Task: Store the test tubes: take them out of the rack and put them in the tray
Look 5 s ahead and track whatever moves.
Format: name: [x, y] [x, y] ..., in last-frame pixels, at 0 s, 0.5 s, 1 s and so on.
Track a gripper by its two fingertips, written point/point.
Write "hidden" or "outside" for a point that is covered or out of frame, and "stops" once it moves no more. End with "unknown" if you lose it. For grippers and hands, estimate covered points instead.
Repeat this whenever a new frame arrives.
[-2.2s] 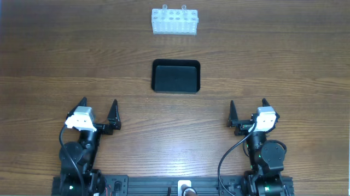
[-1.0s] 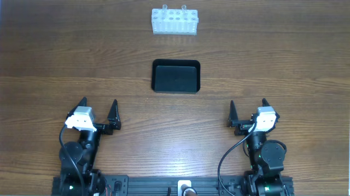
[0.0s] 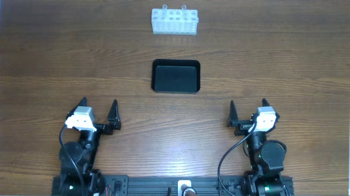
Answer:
robot's left gripper: [87, 98]/[115, 100] [84, 98]/[112, 99] [81, 83]/[110, 84] [103, 39]/[132, 44] [135, 8]/[161, 13] [152, 3]/[176, 9] [154, 5]/[177, 11] [155, 8]/[176, 13] [157, 7]/[171, 11] [158, 8]/[172, 11] [161, 9]/[173, 12]

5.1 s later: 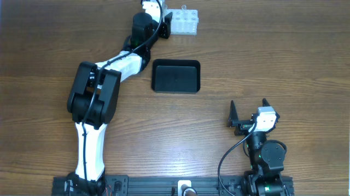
clear test tube: [164, 21] hidden hidden hidden hidden hidden hidden [156, 20] [162, 43] [165, 64] [163, 72]
robot's left gripper: [161, 9]/[172, 12] [161, 9]/[170, 11] [162, 10]/[169, 11] [164, 10]/[168, 11] [166, 10]/[168, 10] [167, 9]/[170, 10] [166, 6]/[168, 7] outside [163, 23]/[166, 23] [169, 53]/[172, 53] [166, 63]/[168, 64]

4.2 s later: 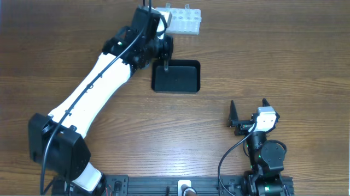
clear test tube: [166, 59] [164, 67] [162, 75] [162, 79] stops
robot's left gripper: [168, 42]/[171, 42] [168, 61]/[170, 61] [165, 64]/[168, 64] [159, 61]/[165, 62] [156, 34]/[180, 35] outside outside outside outside outside outside

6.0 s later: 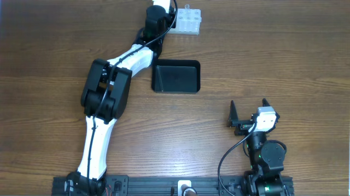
clear test tube: hidden hidden hidden [163, 4] [162, 25] [168, 57] [169, 73] [166, 76] [168, 78] [171, 78] [174, 78]
robot's left gripper: outside outside outside outside outside [176, 46]/[179, 46] [169, 55]/[172, 55] [166, 59]/[169, 59] [163, 63]/[173, 62] [147, 38]/[174, 36] outside

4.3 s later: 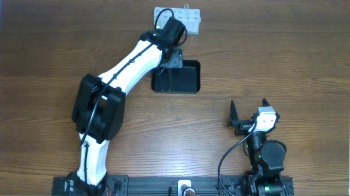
robot's left gripper: [156, 60]/[176, 60] outside [68, 20]/[100, 16] [66, 67]/[100, 69] [81, 92]/[111, 95] [89, 97]/[117, 100] stops
robot's right gripper: [234, 101]/[263, 99] [233, 101]/[263, 99] [234, 101]/[263, 99] [234, 101]/[263, 99] [234, 101]/[263, 99] [234, 101]/[263, 99] [234, 101]/[263, 99] [234, 101]/[263, 99] [233, 101]/[262, 99] [235, 90]/[265, 89] [233, 62]/[263, 61]

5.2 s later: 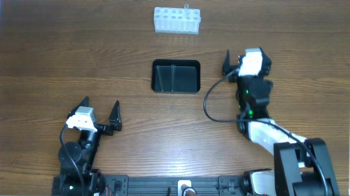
robot's right gripper: [229, 50]/[258, 47] [196, 31]/[223, 25] [173, 26]/[198, 19] [173, 23]/[198, 18] [174, 18]/[199, 16] [174, 12]/[200, 11] [177, 11]/[197, 11] [178, 15]/[197, 14] [177, 15]/[197, 15] [177, 10]/[196, 10] [179, 11]/[193, 11]

